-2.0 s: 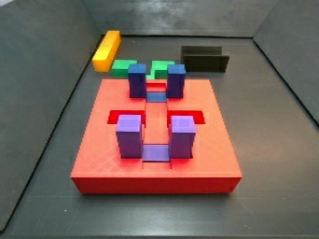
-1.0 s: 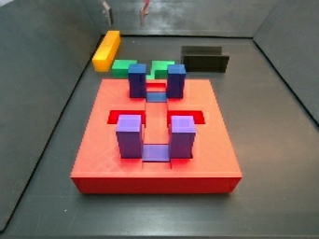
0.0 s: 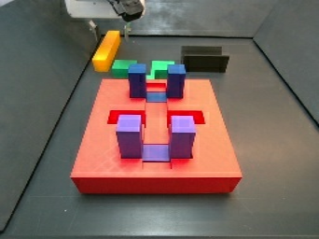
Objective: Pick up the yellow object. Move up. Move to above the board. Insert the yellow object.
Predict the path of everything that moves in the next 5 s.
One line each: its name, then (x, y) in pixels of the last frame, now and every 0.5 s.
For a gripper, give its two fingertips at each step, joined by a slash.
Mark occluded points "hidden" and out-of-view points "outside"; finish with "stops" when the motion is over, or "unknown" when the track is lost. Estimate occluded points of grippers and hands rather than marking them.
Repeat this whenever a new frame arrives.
gripper: (126, 40)/(99, 39) (123, 41)/(97, 41) (122, 43)/(96, 42) (124, 44)/(98, 43) (125, 46)/(99, 45) (124, 47)/(98, 46) (124, 49)/(98, 47) (123, 50)/(97, 48) (116, 49)/(104, 48) stops

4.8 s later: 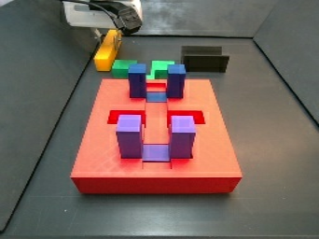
yellow rectangular bar: (108, 50) (108, 41) (107, 36) hidden hidden hidden hidden hidden hidden (145, 51) (153, 75)
gripper: (115, 49)/(103, 48) (117, 49)/(105, 48) (116, 28)/(103, 27) outside outside outside outside outside outside (161, 47)/(134, 44) (170, 69)/(145, 67)

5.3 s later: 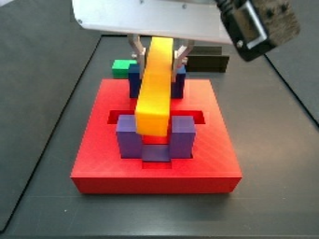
yellow rectangular bar: (156, 84) (157, 84) (163, 85) (169, 86) (159, 87) (156, 88) (163, 88) (159, 89) (153, 90) (157, 91) (162, 92)
gripper: (170, 78)/(146, 75) (170, 78)/(146, 76) (177, 78)/(153, 77) (180, 79)/(155, 78) (171, 80)/(147, 78) (167, 81)/(142, 79) (176, 81)/(152, 80) (168, 82)/(144, 80) (166, 82)/(142, 80) (169, 83)/(144, 81) (173, 84)/(149, 83)

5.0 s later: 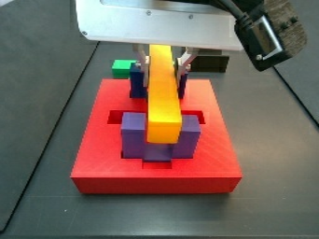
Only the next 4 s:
yellow rectangular bar: (162, 92) (160, 102) (158, 112) (157, 116) (157, 119) (157, 119) (157, 120) stops
gripper: (173, 84)/(149, 83) (168, 92)/(145, 90) (166, 105)/(144, 103) (166, 107)/(145, 105) (166, 110)/(145, 109) stops

